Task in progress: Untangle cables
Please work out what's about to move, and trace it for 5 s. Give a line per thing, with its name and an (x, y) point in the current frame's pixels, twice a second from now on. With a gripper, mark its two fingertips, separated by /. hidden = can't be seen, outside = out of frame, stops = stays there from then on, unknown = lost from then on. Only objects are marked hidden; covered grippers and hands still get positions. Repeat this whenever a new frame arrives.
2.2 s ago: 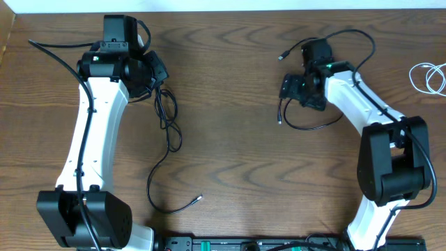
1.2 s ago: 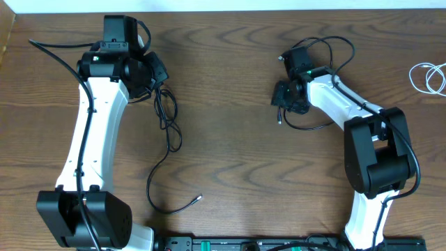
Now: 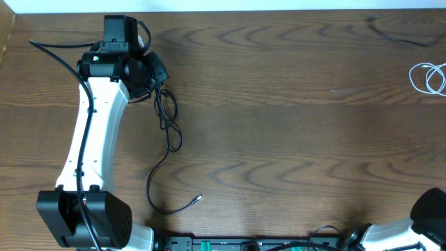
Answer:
short black cable: (410, 36) (425, 47) (430, 62) (435, 76) (436, 74) stops
long black cable: (168, 139) (181, 127) (201, 108) (220, 89) (237, 77) (244, 73) (243, 73) (242, 73) (238, 86) (238, 94) (240, 96)
robot's left gripper: (157, 79)/(158, 78) (157, 79)/(158, 78) (159, 74)/(160, 74) (216, 44)/(217, 44) (239, 21)/(240, 21) (240, 21)/(241, 20) (241, 22)/(242, 21) (192, 8)/(193, 7) (156, 10)/(157, 9) (199, 53)/(200, 52) (203, 71)/(225, 64)
robot's right gripper: outside outside outside (394, 49)/(419, 63) (313, 50)/(337, 50) (258, 48)/(281, 43) (254, 51)/(270, 52) (290, 69)/(311, 72) (324, 71)/(350, 76) (286, 70)/(310, 71) (272, 60)/(297, 61)

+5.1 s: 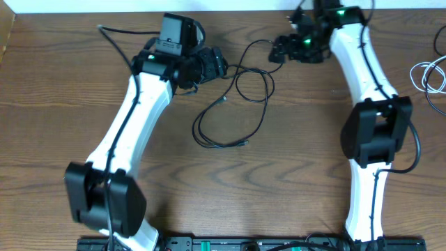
long black cable: (240, 96) (238, 96) (240, 97) (245, 100) (334, 61) (417, 106) (409, 114) (399, 112) stops
robot's left gripper: (201, 74)/(226, 66) (192, 80)/(218, 72) (192, 80)/(217, 72) (192, 80)/(217, 72) (192, 80)/(217, 72) stops
robot's right gripper: (267, 58)/(293, 58) (246, 74)/(265, 64) (254, 77)/(260, 73) (274, 75)/(274, 75) (398, 2)/(398, 2) outside outside outside (402, 39)/(436, 49) (353, 64)/(390, 64) (340, 106)/(372, 106)

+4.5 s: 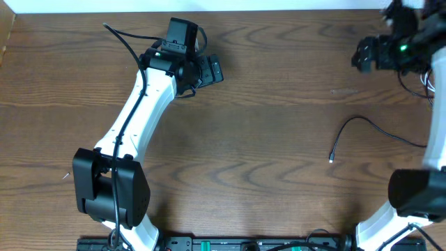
long black cable: (399, 112) (399, 112) (399, 113) (399, 113) (399, 113) (399, 113) (404, 107) (414, 97) (418, 91) (403, 102) (402, 101)
robot's right gripper: (353, 64)/(390, 64) (340, 106)/(372, 106) (337, 125)/(360, 121) (335, 119)/(360, 122) (346, 106)/(371, 120) (338, 121)/(357, 133) (348, 123)/(348, 123) (422, 70)/(422, 70) outside outside (392, 60)/(424, 78)

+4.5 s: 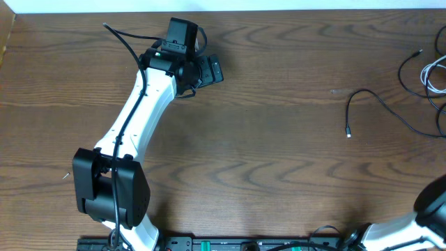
long black cable: (403, 102) (402, 101) (401, 101) (400, 100) (412, 94) (421, 88) (420, 94) (415, 103) (413, 106) stops
robot's right gripper: outside (392, 60)/(424, 78) (332, 94)/(356, 100) (342, 96)/(345, 97) (437, 84)/(437, 84) outside outside outside outside (372, 68)/(412, 76) (362, 84)/(401, 92)

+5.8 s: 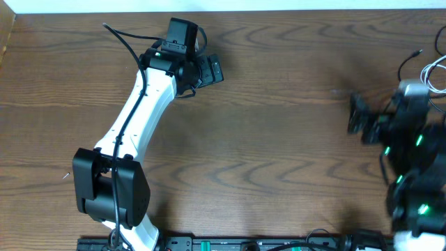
robot's left gripper: (189, 82)/(219, 73) (189, 82)/(219, 73) (189, 82)/(219, 73) (189, 82)/(219, 73) (188, 83)/(217, 74) (171, 61)/(206, 61) (129, 100)/(166, 100) (122, 132)/(158, 131) (125, 142)/(160, 141) stops
robot's right gripper: (350, 100)/(393, 97) (338, 136)/(378, 132) (333, 141)/(372, 137) stops

